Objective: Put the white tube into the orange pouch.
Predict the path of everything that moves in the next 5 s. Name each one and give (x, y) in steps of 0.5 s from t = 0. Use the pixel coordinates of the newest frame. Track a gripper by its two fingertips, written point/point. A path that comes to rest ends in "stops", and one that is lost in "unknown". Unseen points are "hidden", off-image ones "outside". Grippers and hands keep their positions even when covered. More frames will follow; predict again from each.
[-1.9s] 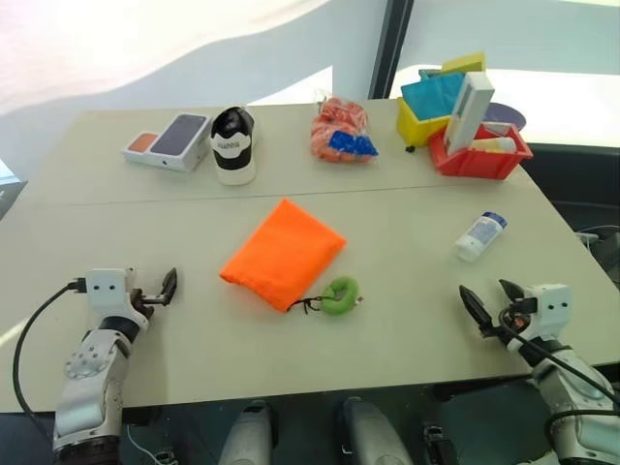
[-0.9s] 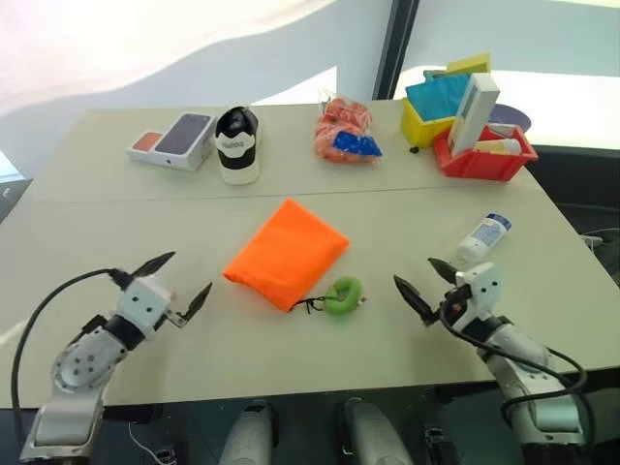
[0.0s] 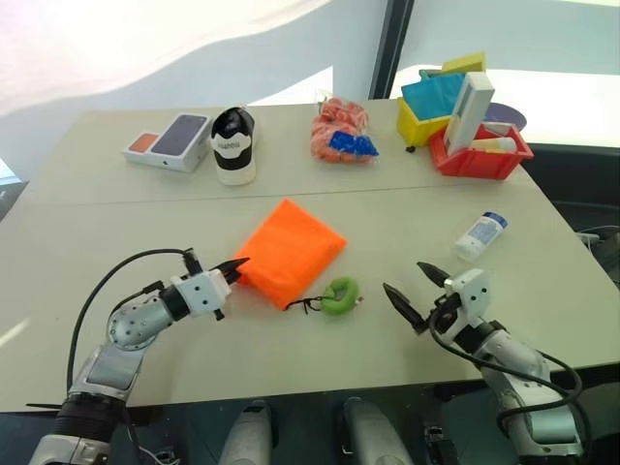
orange drawstring pouch: (284, 255) (287, 258) (288, 260) (289, 260) (290, 256) (292, 252) (293, 250) (295, 247) (298, 245) (301, 244) (295, 243)
white tube with blue cap: (480, 236) (480, 236) (481, 236) (458, 235) (400, 235) (314, 297) (292, 299) (304, 276) (313, 255) hidden hidden
green ring: (340, 295) (340, 295) (340, 295) (340, 295) (340, 295) (340, 295) (340, 295) (332, 289) (324, 283) stops
left gripper: (250, 258)/(242, 273) (248, 272)/(242, 285) (248, 281)/(247, 290) (250, 280)/(250, 290) (256, 274)/(252, 285) (264, 264)/(259, 277) (265, 256)/(264, 269) (276, 256)/(276, 264) (292, 258)/(292, 262) (309, 260)/(309, 264) (305, 257)/(305, 261)
right gripper: (383, 283)/(417, 262) (445, 238)/(489, 236) (454, 235)/(489, 236) (441, 236)/(468, 236) (389, 245)/(417, 236) (311, 314)/(326, 287) (288, 315)/(307, 290) (301, 291)/(322, 271) (310, 270)/(331, 253) (305, 259)/(323, 246) (290, 256)/(310, 238)

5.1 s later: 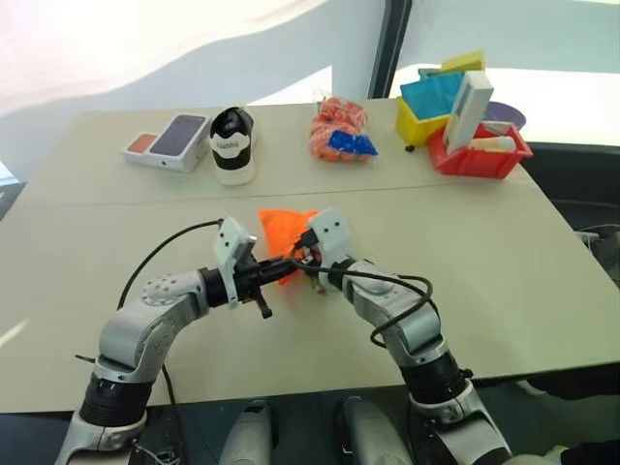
orange drawstring pouch: (294, 243) (290, 245) (289, 245) (289, 247) (288, 249) (287, 251) (288, 253) (291, 254) stops
green ring: (324, 277) hidden (332, 260) (334, 259) (335, 260) (337, 261) (358, 270) (373, 274) (388, 278) stops
left gripper: (303, 256)/(303, 261) (270, 248)/(269, 252) (271, 245)/(270, 249) (270, 248)/(269, 252) (266, 257)/(265, 261) (262, 266)/(261, 270) (282, 263)/(280, 276) (312, 258)/(310, 286) (343, 253)/(340, 295) (355, 250)/(350, 293) (356, 256)/(349, 298)
right gripper: (286, 256)/(307, 236) (265, 267)/(296, 238) (275, 264)/(287, 256) (286, 263)/(293, 258) (308, 267)/(315, 258) (330, 270)/(337, 259) (355, 281)/(362, 271) (369, 286)/(377, 276) (384, 292)/(392, 281) stops

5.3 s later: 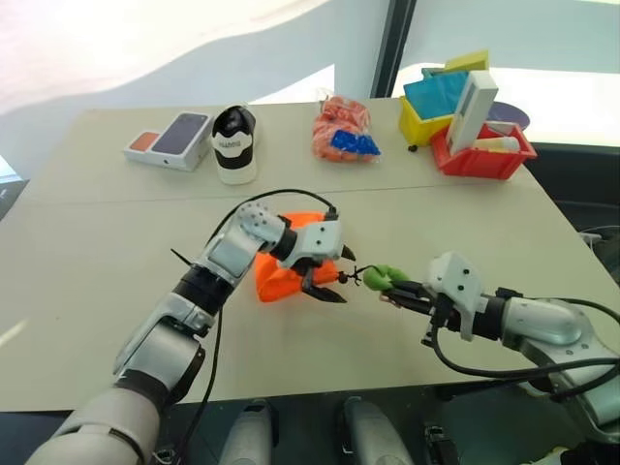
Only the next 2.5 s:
green ring: (386, 278) (387, 279) (388, 278) (390, 281) (392, 292) (395, 302)
left gripper: (356, 260)/(348, 301) (356, 260)/(350, 297) (352, 263)/(349, 294) (340, 271)/(342, 285) (315, 265)/(321, 292) (290, 260)/(301, 298)
right gripper: (381, 292)/(390, 282) (382, 292)/(392, 283) (382, 290)/(392, 281) (384, 293)/(394, 279) (389, 300)/(399, 276) (393, 307)/(404, 272)

